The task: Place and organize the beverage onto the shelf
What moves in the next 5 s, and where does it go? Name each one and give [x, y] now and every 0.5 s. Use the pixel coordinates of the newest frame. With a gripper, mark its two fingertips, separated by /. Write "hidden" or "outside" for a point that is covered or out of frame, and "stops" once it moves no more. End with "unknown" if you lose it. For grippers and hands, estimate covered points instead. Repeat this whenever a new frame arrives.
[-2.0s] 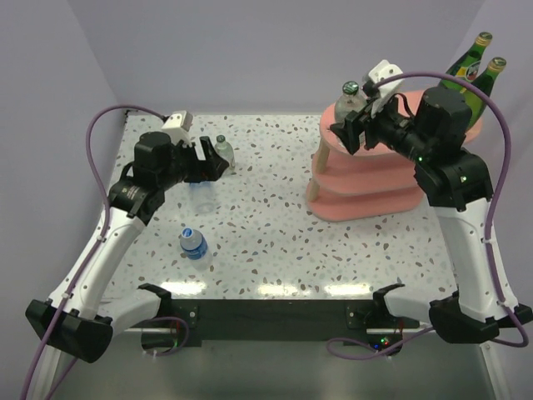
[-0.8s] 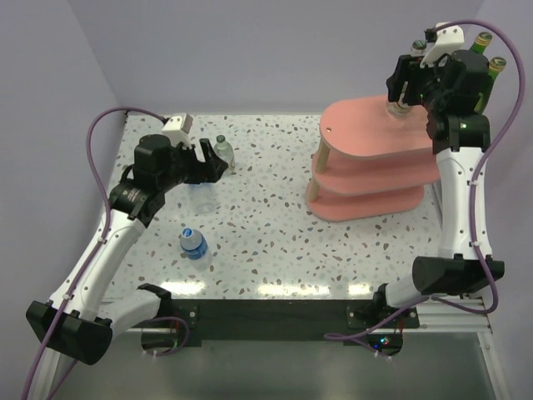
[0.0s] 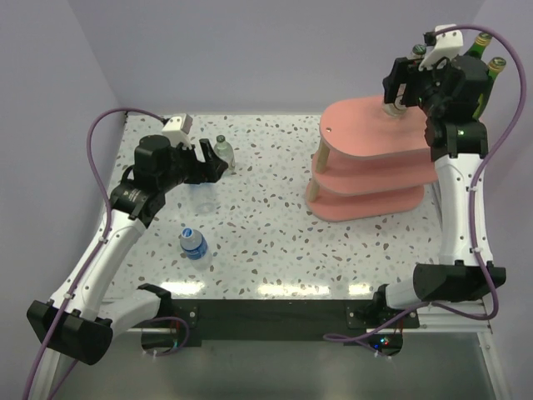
clear glass bottle with green cap: [224, 156] [224, 156] [224, 156] [224, 156] [224, 156] [224, 156] [224, 156] [236, 186] [252, 195] [264, 200] [263, 201]
robot's left gripper: [203, 163]/[226, 164] [203, 163]/[226, 164] [202, 162]/[226, 163] [199, 154]/[224, 154] [198, 146]/[221, 148] [212, 135]/[227, 138] [219, 138]/[227, 140] [225, 165]/[232, 166] [241, 179]/[248, 179] [247, 180]/[253, 180] [242, 179]/[254, 177]
robot's right gripper: [386, 80]/[416, 76] [389, 70]/[427, 63] [398, 57]/[443, 41] [372, 126]/[405, 83] [319, 213]/[316, 171] [308, 249]/[297, 213] [303, 245]/[295, 210] [286, 240]/[284, 207] [255, 223]/[269, 197] [249, 215]/[266, 195] [250, 214]/[262, 196]

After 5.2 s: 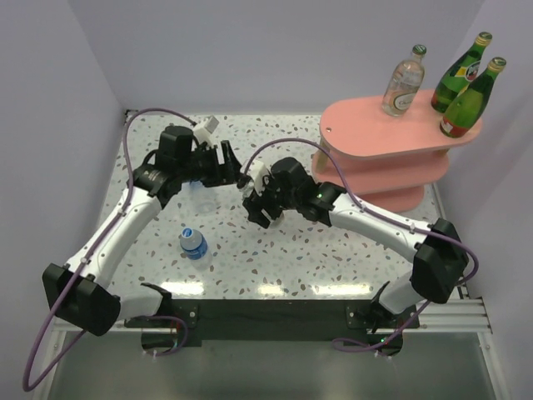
clear glass bottle with green cap: [262, 202] [281, 206] [330, 174] [392, 137] [404, 124] [413, 115] [417, 110] stops
robot's left gripper: [233, 178]/[250, 175] [199, 148]/[223, 148] [187, 155]/[214, 155] stops
robot's right gripper: [249, 219]/[259, 200] [269, 243]/[269, 219] [315, 184]/[326, 154] [366, 139]/[392, 125] [379, 120]/[408, 113] [395, 110]/[426, 106] [397, 106]/[427, 104] [396, 105]/[425, 103] [397, 103]/[426, 102] [398, 106]/[427, 105] [398, 100]/[434, 99]

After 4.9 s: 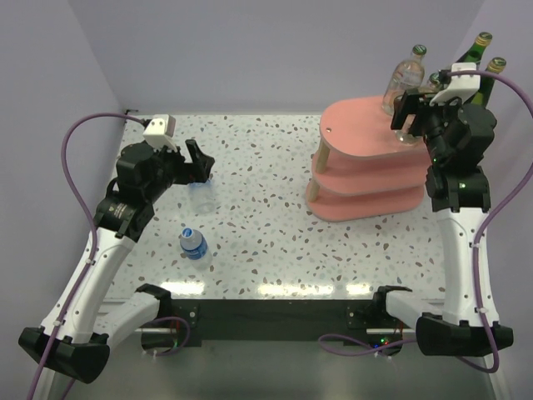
plastic bottle with blue label: [201, 185] [201, 185] [201, 185] [201, 185] [201, 185] [201, 185] [201, 185] [201, 185] [201, 185] [199, 184] [205, 159]
robot's left gripper: [185, 157]/[212, 158] [184, 157]/[212, 158] [184, 157]/[212, 158] [184, 157]/[212, 159] [184, 157]/[212, 158] [182, 156]/[211, 158] [175, 161]/[206, 167] [181, 186]/[211, 184] [183, 191]/[207, 182] [195, 195]/[208, 192] [199, 177]/[213, 179]
robot's right gripper: [398, 101]/[433, 99] [401, 100]/[437, 98] [405, 99]/[435, 97] [400, 96]/[438, 94] [404, 101]/[448, 98] [405, 130]/[454, 117] [352, 203]/[369, 166] [316, 246]/[311, 213] [300, 245]/[297, 214] [297, 240]/[296, 210] [278, 230]/[280, 202]

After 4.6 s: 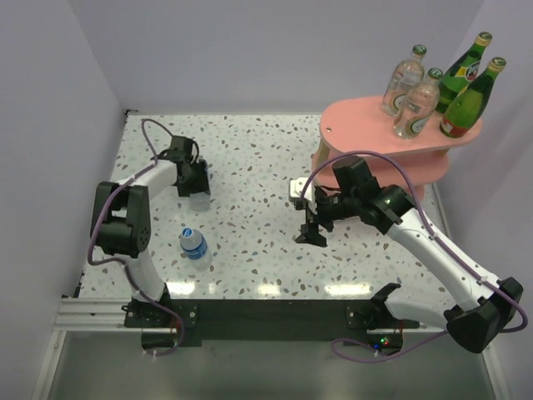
plastic bottle with blue label: [198, 183] [208, 150] [218, 136] [234, 137] [239, 140] [264, 125] [312, 101] [347, 86] [352, 85] stops
robot's left gripper: [194, 194]/[208, 192] [202, 167]/[216, 171] [219, 146]/[231, 156] [237, 149]/[248, 160] [239, 150]/[251, 161] [222, 137]/[242, 157] [202, 146]/[229, 165] [200, 148]/[228, 165] [199, 149]/[227, 165] [198, 152]/[226, 169] [197, 154]/[225, 170]
robot's right gripper: [296, 241]/[296, 210] [266, 218]/[270, 191] [226, 142]/[247, 129] [220, 132]/[245, 122] [226, 131]/[242, 124] [235, 136]/[250, 123] [312, 83]/[331, 72] [339, 73]/[363, 63] [339, 71]/[363, 63] [340, 68]/[368, 60] [343, 54]/[382, 44]

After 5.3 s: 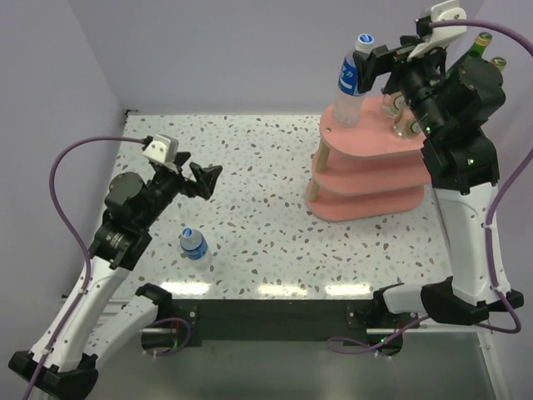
plastic bottle with blue label: [196, 248] [196, 248] [196, 248] [196, 248] [196, 248] [199, 247] [217, 238] [235, 229] [246, 227] [250, 227] [263, 231]
robot's left gripper: [190, 153]/[220, 165] [190, 160]/[219, 167] [183, 197]/[207, 197] [179, 226]/[197, 223] [181, 232]/[196, 230] [184, 235]/[197, 234] [195, 232]/[206, 230] [217, 213]/[227, 212] [225, 211]/[234, 209] [225, 208]/[235, 206] [212, 191]/[231, 189]
robot's right gripper: [357, 51]/[402, 35] [348, 121]/[382, 78] [308, 233]/[300, 195] [282, 248]/[272, 216] [272, 247]/[264, 215] [270, 248]/[263, 217] [261, 247]/[257, 216] [240, 248]/[243, 220] [228, 239]/[238, 213] [231, 231]/[236, 215] [253, 241]/[254, 224]

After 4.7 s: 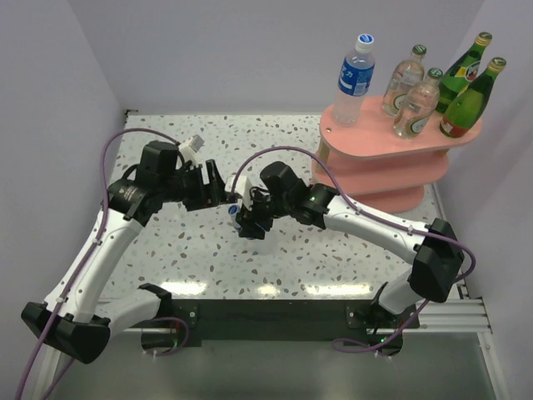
plastic bottle with blue label: [252, 227] [273, 221] [301, 174] [335, 135] [361, 115] [368, 109] stops
robot's left gripper: [218, 203]/[236, 199] [199, 185]/[223, 183] [188, 178]/[216, 178] [190, 178]/[218, 178] [190, 178]/[218, 178] [190, 181]/[218, 181] [189, 183]/[217, 183] [189, 184]/[217, 184] [188, 183]/[216, 184] [188, 183]/[216, 184] [188, 174]/[217, 175]
robot's right gripper: [240, 234]/[243, 217] [262, 236]/[261, 218] [293, 177]/[297, 149] [325, 127]/[341, 104] [351, 100]/[374, 89] [357, 93]/[381, 88] [358, 92]/[382, 89] [357, 93]/[380, 90] [351, 91]/[380, 86] [350, 85]/[390, 78] [370, 96]/[415, 77]

